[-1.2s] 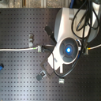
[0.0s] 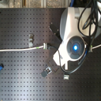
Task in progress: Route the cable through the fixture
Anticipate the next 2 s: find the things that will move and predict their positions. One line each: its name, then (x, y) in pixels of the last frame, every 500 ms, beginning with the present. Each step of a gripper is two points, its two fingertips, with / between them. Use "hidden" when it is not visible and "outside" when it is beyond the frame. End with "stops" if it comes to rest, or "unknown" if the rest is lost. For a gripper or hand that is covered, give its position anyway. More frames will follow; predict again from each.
white cable: (52, 46) (52, 44) (52, 42) (51, 41) (51, 41)
robot's right gripper: (65, 49)/(65, 48) (63, 45)/(64, 45) (62, 44)/(62, 43) (59, 39)/(60, 38) (58, 39)/(58, 39)

